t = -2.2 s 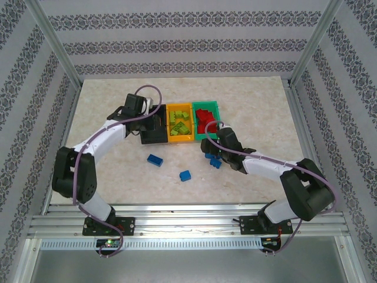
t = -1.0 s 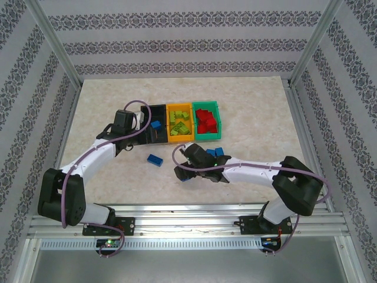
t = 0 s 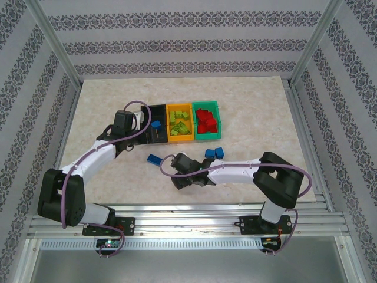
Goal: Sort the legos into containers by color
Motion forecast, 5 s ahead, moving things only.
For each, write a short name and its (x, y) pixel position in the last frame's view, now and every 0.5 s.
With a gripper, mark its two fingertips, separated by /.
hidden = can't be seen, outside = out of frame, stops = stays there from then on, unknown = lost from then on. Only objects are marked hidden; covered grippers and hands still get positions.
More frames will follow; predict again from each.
robot's left gripper: (144, 135)/(154, 134) (144, 137)/(155, 136) (145, 146)/(155, 144) (144, 154)/(154, 152) (147, 160)/(156, 157) (146, 156)/(157, 154) (144, 160)/(156, 159) (148, 162)/(159, 157) (151, 163)/(160, 156) (153, 162)/(159, 156) (151, 155)/(155, 152)
robot's right gripper: (177, 179)/(190, 172) (178, 177)/(187, 172) (171, 161)/(178, 158) (159, 118)/(166, 116) (155, 110)/(166, 109) (170, 126)/(181, 124) (178, 134)/(190, 132) (177, 134)/(189, 132) (181, 138)/(193, 136) (185, 140)/(197, 138) (186, 140)/(198, 138)

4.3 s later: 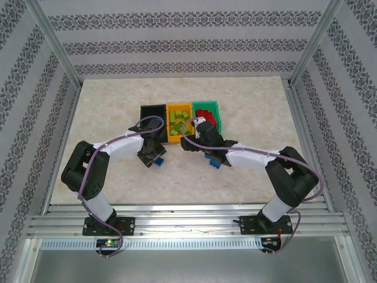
long blue lego brick: (156, 160) hidden hidden hidden (153, 121) hidden (151, 117) stops
robot's left gripper: (152, 163)/(160, 155) (151, 161)/(155, 158) (154, 140)/(158, 138) (152, 114)/(158, 113) (147, 115)/(160, 115) (151, 124)/(164, 123) (152, 132)/(165, 132) (153, 135)/(165, 134) (152, 137)/(164, 136) (140, 146)/(150, 141) (133, 147)/(142, 140)
robot's right gripper: (183, 139)/(196, 137) (185, 140)/(198, 138) (189, 143)/(201, 140) (196, 144)/(209, 142) (208, 150)/(222, 148) (214, 157)/(228, 157) (210, 160)/(224, 160) (202, 161)/(213, 160) (199, 158)/(202, 157) (175, 134)/(178, 134) (153, 113)/(157, 113)

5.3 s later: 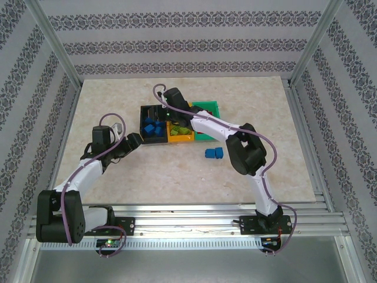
small blue lego brick: (219, 153) (219, 153) (219, 153) hidden hidden hidden hidden hidden hidden (153, 133) (153, 133)
robot's right gripper: (151, 113)/(158, 113) (174, 126)/(182, 126) (206, 145)/(216, 145) (215, 150)/(225, 151) (218, 150)/(227, 152) (221, 154)/(227, 155) (211, 145)/(217, 146) (167, 127)/(173, 126) (154, 123)/(162, 122) (161, 130)/(170, 130) (180, 139)/(189, 138)

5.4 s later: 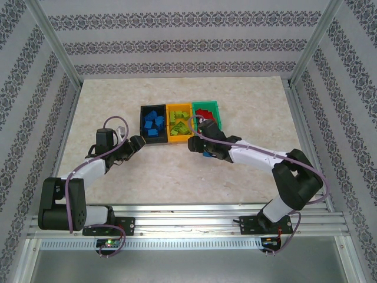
small blue lego brick: (207, 152) hidden hidden hidden hidden (151, 125) (149, 128) stops
robot's left gripper: (137, 149)/(145, 142) (139, 149)/(146, 142) (139, 149)/(147, 142) (139, 149)/(147, 142) (139, 147)/(146, 140) (138, 150)/(146, 143) (128, 143)/(137, 136) (107, 137)/(121, 128) (94, 144)/(111, 134) (96, 140)/(115, 133) (102, 135)/(121, 132)
robot's right gripper: (191, 143)/(200, 142) (202, 149)/(214, 149) (201, 152)/(213, 152) (200, 150)/(208, 150) (173, 132)/(180, 131) (150, 114)/(160, 113) (182, 121)/(194, 119) (244, 127)/(261, 130) (261, 138)/(281, 144) (249, 132)/(268, 135) (247, 129)/(267, 130)

